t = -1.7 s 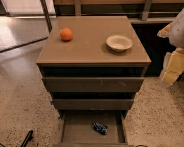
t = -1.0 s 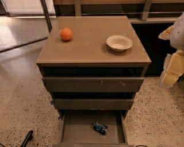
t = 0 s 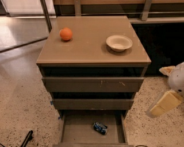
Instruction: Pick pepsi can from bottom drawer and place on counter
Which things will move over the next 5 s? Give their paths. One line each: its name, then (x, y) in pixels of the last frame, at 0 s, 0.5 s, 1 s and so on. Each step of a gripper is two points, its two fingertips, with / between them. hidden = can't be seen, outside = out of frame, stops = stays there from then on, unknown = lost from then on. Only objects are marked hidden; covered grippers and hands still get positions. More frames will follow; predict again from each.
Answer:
robot gripper with yellow fingers: (149, 115)/(160, 70) (140, 122)/(152, 81) (130, 129)/(145, 91) (123, 134)/(141, 100) (118, 135)/(136, 111) (110, 136)/(126, 115) (109, 139)/(125, 119) (110, 141)/(126, 123) (107, 144)/(124, 129) (100, 140)/(116, 125) (100, 141)/(116, 125)

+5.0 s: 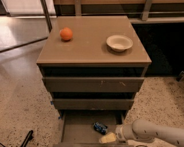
robot gripper with yellow fingers: (100, 141)/(116, 125) (97, 140)/(112, 126) (95, 139)/(109, 126) (95, 138)/(109, 125) (95, 137)/(109, 123) (94, 136)/(109, 122) (94, 136)/(109, 122) (94, 138)/(109, 123) (94, 139)/(108, 125) (94, 138)/(108, 125) (95, 136)/(106, 126)

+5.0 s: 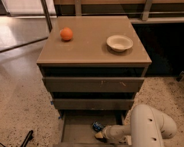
blue pepsi can: (99, 128) (99, 128) (99, 127) (99, 126) (101, 122) (102, 123) (103, 124) (104, 123) (102, 118) (99, 113) (95, 107)
robot gripper with yellow fingers: (95, 136)/(106, 126) (96, 134)/(105, 126) (97, 133)/(104, 126) (97, 131)/(104, 125) (100, 128)/(107, 121) (102, 129)/(108, 121) (103, 130)/(110, 121) (104, 130)/(110, 120) (101, 125)/(107, 114) (99, 121)/(104, 108) (95, 116)/(101, 102)

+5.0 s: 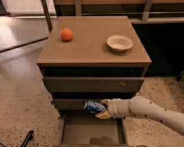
blue pepsi can: (95, 107) (94, 104) (89, 96) (82, 86) (77, 80) (75, 74) (77, 67) (76, 52) (76, 43) (77, 38) (79, 37)
robot gripper with yellow fingers: (95, 116)/(101, 102) (94, 113)/(99, 98) (90, 106)/(94, 89) (83, 96)/(87, 78) (78, 90)/(81, 70) (77, 85)/(80, 65) (79, 76)/(82, 56) (78, 61)/(80, 42) (78, 52)/(80, 34) (78, 47)/(81, 29) (80, 46)/(84, 29)

